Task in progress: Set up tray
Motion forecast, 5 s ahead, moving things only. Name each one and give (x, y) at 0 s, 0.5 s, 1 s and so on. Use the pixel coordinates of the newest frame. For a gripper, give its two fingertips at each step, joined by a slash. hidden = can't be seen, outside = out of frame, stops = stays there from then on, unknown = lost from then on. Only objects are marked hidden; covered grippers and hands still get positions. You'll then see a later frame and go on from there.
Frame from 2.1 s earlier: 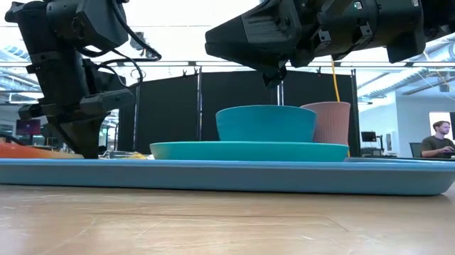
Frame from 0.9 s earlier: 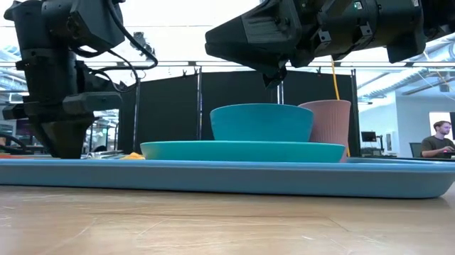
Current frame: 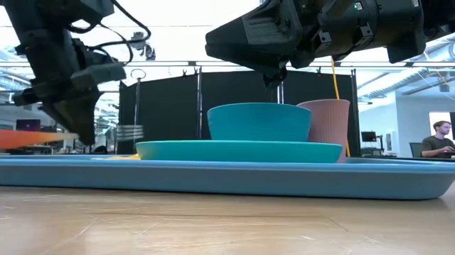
fork with orange handle: (65, 137) (98, 135) (102, 145) (104, 151) (104, 151) hidden hidden hidden hidden hidden hidden
robot's left gripper: (89, 147)/(89, 147) (118, 140)/(119, 140) (120, 156)/(122, 155) (124, 158)/(125, 157) (123, 158)/(128, 155) (128, 151)/(132, 147) (137, 140)/(139, 138) (138, 146)/(139, 145) (137, 157)/(137, 156) (138, 158)/(139, 158) (132, 160)/(133, 159)
robot's right gripper: (203, 60)/(203, 66) (203, 59)/(203, 66) (203, 59)/(203, 67) (203, 62)/(203, 69) (203, 63)/(204, 70) (204, 62)/(204, 69) (204, 62)/(204, 69) (204, 62)/(204, 70) (203, 68)/(203, 75) stops

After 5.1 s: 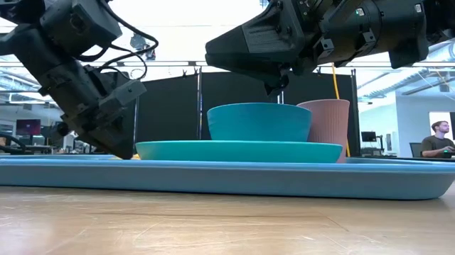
robot's left gripper: (132, 158)/(132, 158) (126, 158)/(127, 158) (122, 159)/(122, 159) (145, 132)/(147, 131) (127, 126)/(127, 126) (112, 133)/(113, 133) (106, 148)/(108, 147) (102, 156)/(107, 155) (100, 167)/(105, 167) stops
robot's right gripper: (202, 69)/(203, 76) (203, 69)/(203, 76) (203, 69)/(203, 76) (201, 61)/(201, 68) (198, 45)/(199, 53) (198, 47)/(200, 54) (201, 44)/(202, 52) (210, 32)/(210, 41) (211, 31)/(211, 41) (211, 33)/(212, 43) (212, 37)/(212, 46)

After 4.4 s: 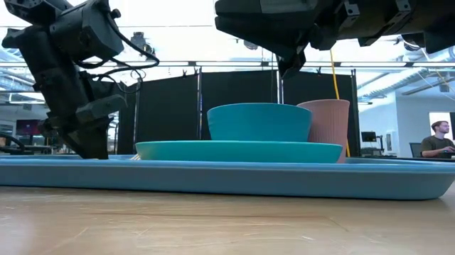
fork with orange handle: (91, 164) (90, 161) (89, 160) (87, 156) (105, 141) (101, 154) hidden hidden hidden hidden hidden
robot's left gripper: (98, 167)/(103, 168) (99, 167)/(103, 167) (102, 166)/(103, 166) (102, 164)/(102, 164) (116, 143)/(116, 143) (122, 153)/(122, 152) (116, 159)/(117, 158) (116, 159)/(119, 157) (120, 152)/(121, 151) (125, 80)/(124, 74) outside
robot's right gripper: (211, 33)/(212, 42) (212, 37)/(212, 46) (212, 37)/(212, 46) (212, 41)/(213, 50) (212, 43)/(213, 52) (215, 41)/(215, 50) (215, 39)/(215, 48) (215, 39)/(215, 49) (220, 34)/(220, 43) outside outside

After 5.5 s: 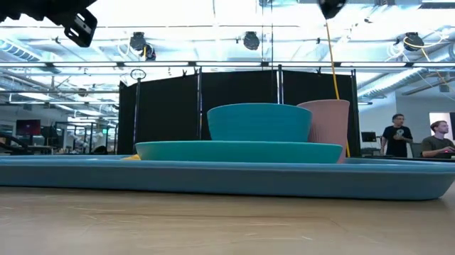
teal bowl: (259, 126) (259, 126) (259, 126) (257, 126) (252, 126) (233, 127) (223, 126) (218, 123) stops
robot's left gripper: outside outside outside outside (99, 0)/outside (99, 1)/outside (99, 2)/outside (99, 2)/outside (99, 5)/outside (99, 6)/outside outside
robot's right gripper: outside (232, 69)/(233, 72) (235, 107)/(240, 109) (226, 118)/(231, 122) (224, 123)/(227, 126) (209, 137)/(211, 139) (199, 133)/(201, 135) (190, 120)/(192, 123) (190, 120)/(193, 123) (183, 95)/(188, 106) outside/(198, 12)

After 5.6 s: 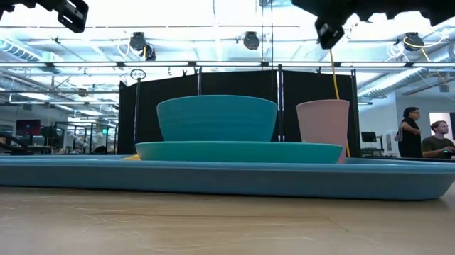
robot's left gripper: outside outside (66, 4)/outside (75, 34)/(70, 30) stops
robot's right gripper: outside/(284, 12) (333, 2)/(325, 14) (368, 16)/(358, 27) (366, 29)/(356, 38) (355, 48)/(348, 58) stops

